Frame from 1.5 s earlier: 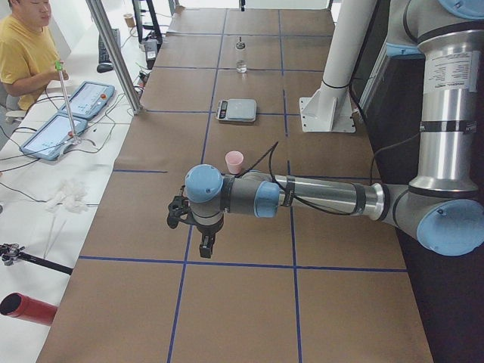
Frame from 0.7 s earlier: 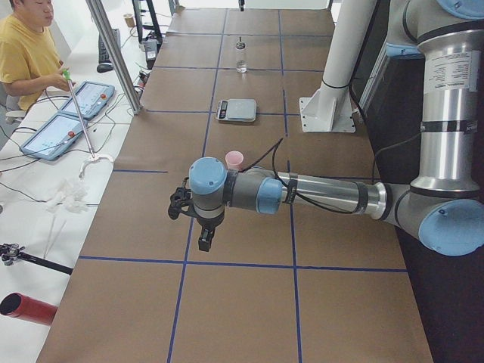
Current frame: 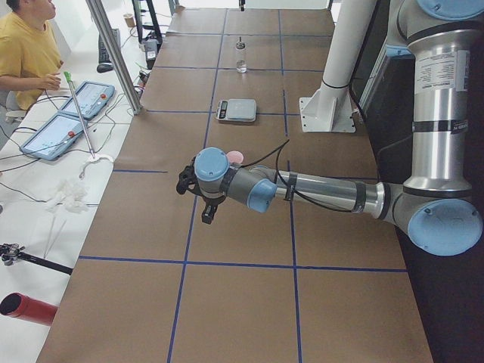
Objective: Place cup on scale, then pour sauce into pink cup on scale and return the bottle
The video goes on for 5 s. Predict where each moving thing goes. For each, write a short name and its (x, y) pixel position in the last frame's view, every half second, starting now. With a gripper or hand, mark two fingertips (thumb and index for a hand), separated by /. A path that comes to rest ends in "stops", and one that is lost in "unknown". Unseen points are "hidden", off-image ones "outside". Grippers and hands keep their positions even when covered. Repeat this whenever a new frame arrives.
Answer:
pink cup: (234, 162) (234, 162) (234, 162) (235, 160) (235, 155) (236, 149) (236, 138) (238, 110) (239, 94) (238, 97) (238, 100)
hand on the left: (59, 73)/(60, 80) (48, 86)/(48, 92) (37, 99)/(36, 105) (29, 108)/(27, 114) (28, 109)/(24, 116) (27, 110)/(22, 117) (27, 110)/(21, 119) (27, 110)/(22, 118) (26, 110)/(22, 117) (23, 109)/(21, 115) (21, 108)/(20, 114)
robot's left gripper: (211, 217)/(221, 194) (224, 183)/(229, 163) (233, 174)/(236, 156) (236, 174)/(238, 159) (237, 174)/(238, 163) (237, 167)/(237, 166) (234, 138)/(235, 137) (238, 108)/(238, 108) (240, 96)/(240, 96) (239, 101)/(239, 101) (239, 104)/(239, 104)

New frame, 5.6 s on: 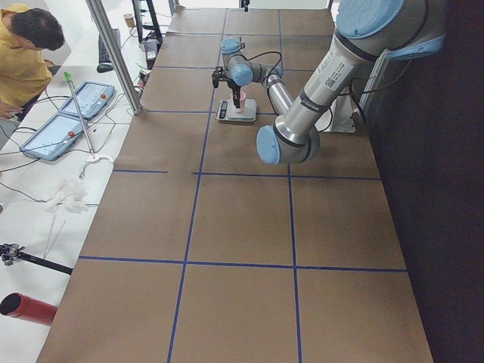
robot's left gripper: (239, 108)/(239, 100) (237, 100)/(238, 90) (229, 103)/(231, 93) (225, 108)/(227, 97) (214, 116)/(217, 105) (201, 131)/(207, 121) (194, 140)/(201, 130) stops
robot's right gripper: (247, 13)/(244, 9) (245, 17)/(242, 14) (247, 22)/(246, 20) (253, 29)/(252, 26) (260, 49)/(258, 43) (259, 60)/(258, 52) (253, 61)/(253, 52) (252, 60)/(252, 51) (252, 62)/(252, 53) (250, 61)/(250, 52) (245, 63)/(245, 54)

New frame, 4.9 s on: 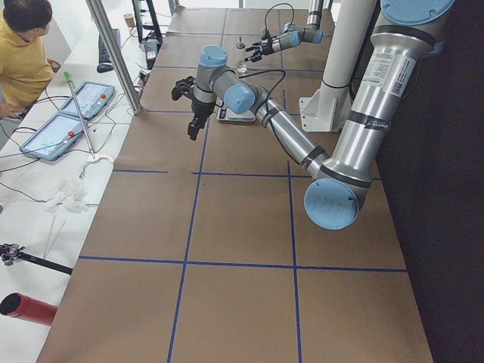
clear glass sauce bottle: (240, 57) (240, 57) (240, 57) (240, 57) (236, 57) (233, 62) (231, 65) (230, 68) (231, 70) stops
robot's left gripper: (193, 140)/(201, 129) (193, 139)/(201, 128) (194, 138)/(202, 128) (193, 138)/(201, 127) (193, 138)/(201, 128) (194, 141)/(202, 130) (194, 147)/(203, 136) (194, 152)/(204, 141) stops
robot's right gripper: (246, 61)/(247, 52) (243, 67)/(243, 58) (242, 67)/(242, 58) (238, 64)/(239, 57) (233, 65)/(233, 58) (230, 71)/(230, 62) (230, 77)/(229, 67) (230, 79)/(228, 67) (231, 76)/(229, 64) stops

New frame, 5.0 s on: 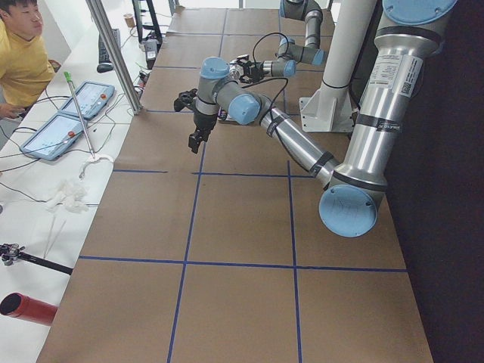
clear glass sauce bottle: (233, 72) (233, 71) (233, 70) (233, 68) (233, 67) (234, 66) (234, 64) (235, 64) (238, 63) (240, 62) (240, 61)
hand on the left: (24, 109)/(22, 115) (24, 109)/(22, 115) (24, 109)/(22, 115) (24, 109)/(22, 115) (24, 109)/(22, 115) (24, 109)/(22, 115) (24, 109)/(22, 115) (24, 109)/(22, 115) (24, 109)/(22, 115) (24, 109)/(22, 115) (20, 87)/(18, 90)
robot's right gripper: (234, 77)/(232, 66) (233, 77)/(231, 66) (232, 74)/(230, 64) (231, 72)/(229, 63) (231, 71)/(229, 62) (232, 68)/(230, 60) (232, 67)/(230, 59) (233, 66)/(231, 57) (236, 70)/(234, 59) (239, 74)/(237, 62) (240, 68)/(239, 58)

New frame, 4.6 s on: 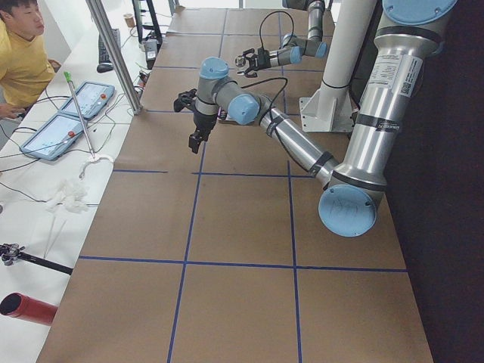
hand on the left: (24, 109)/(22, 115) (19, 79)/(17, 81) (13, 50)/(11, 47) (8, 20)/(6, 14) (6, 23)/(4, 16) (4, 25)/(2, 18) (6, 29)/(3, 20) (10, 33)/(5, 24) stops
robot's right gripper: (239, 74)/(238, 62) (240, 66)/(239, 57) (238, 62)/(239, 56) (237, 63)/(239, 57) (237, 65)/(238, 58) (236, 65)/(237, 59) (235, 66)/(237, 60) (237, 66)/(239, 58) (243, 68)/(244, 59) (251, 67)/(251, 58) (257, 62)/(256, 53)

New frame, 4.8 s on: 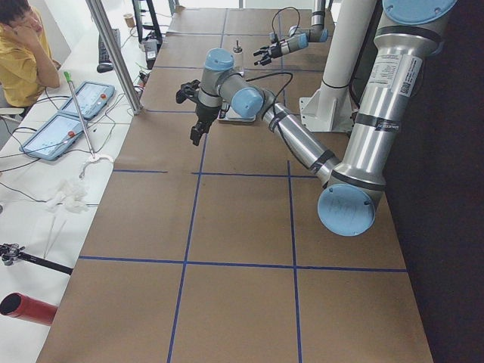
robot's left gripper: (196, 145)/(205, 134) (196, 145)/(206, 134) (196, 148)/(206, 136) (196, 152)/(205, 140) (191, 160)/(201, 148) (181, 177)/(192, 163) (175, 194)/(186, 178) (162, 240)/(175, 217) (169, 257)/(181, 231) (173, 266)/(186, 240) (180, 260)/(192, 234)
robot's right gripper: (255, 65)/(255, 56) (257, 57)/(257, 49) (258, 49)/(257, 42) (252, 39)/(252, 32) (240, 30)/(240, 24) (234, 18)/(233, 12) (238, 14)/(237, 9) (240, 3)/outside outside stops

